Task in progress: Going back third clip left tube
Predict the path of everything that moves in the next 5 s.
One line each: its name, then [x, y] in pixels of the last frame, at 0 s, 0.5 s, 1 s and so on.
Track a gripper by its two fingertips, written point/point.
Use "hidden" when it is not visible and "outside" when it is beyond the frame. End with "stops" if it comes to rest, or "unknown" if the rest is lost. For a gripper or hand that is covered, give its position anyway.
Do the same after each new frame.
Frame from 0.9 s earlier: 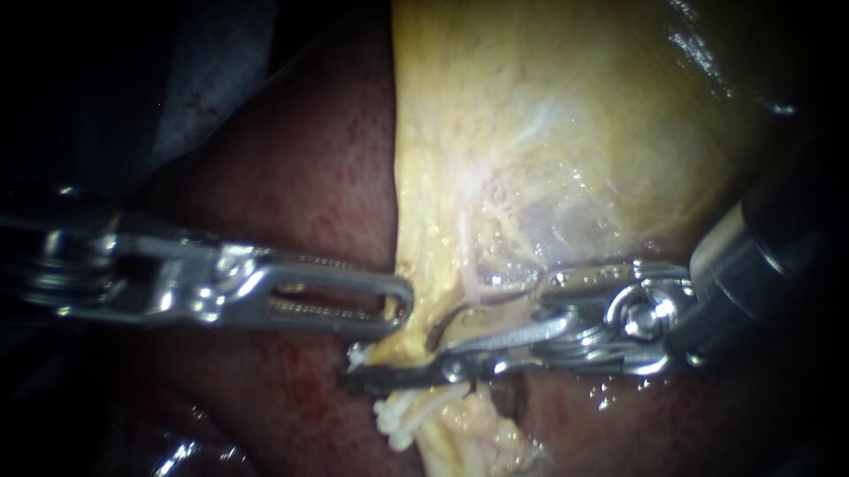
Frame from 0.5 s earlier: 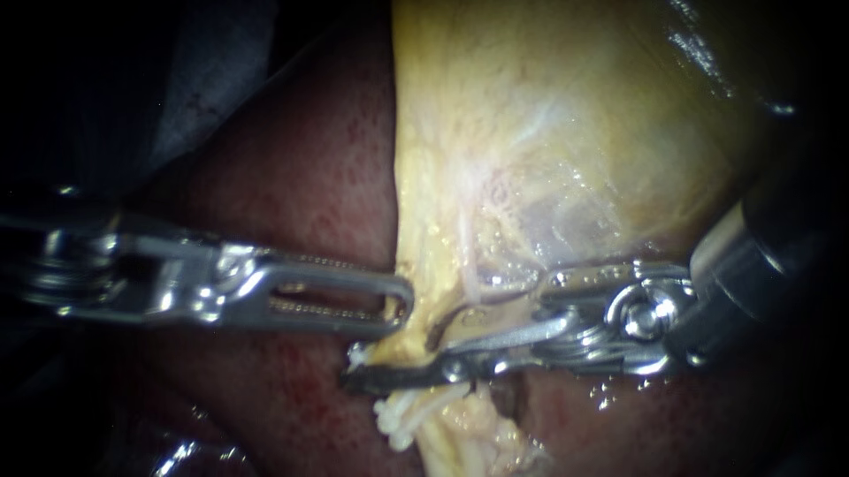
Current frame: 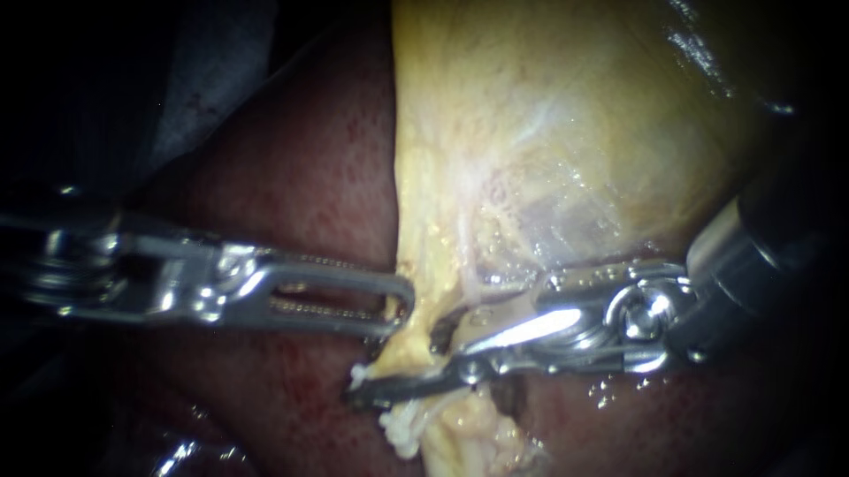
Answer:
white surgical clip: [397, 376] [394, 378] [392, 380] [397, 379] [416, 371] [417, 376] [412, 366] [414, 362] stops
right gripper: [349, 397]/[362, 371] [345, 400]/[359, 372] [342, 404]/[356, 376] [347, 403]/[362, 375] [366, 393]/[382, 366] [367, 399]/[383, 373] [381, 430]/[403, 387] [430, 422]/[459, 358] [517, 392]/[542, 320] [580, 362]/[598, 292] [615, 339]/[626, 270]

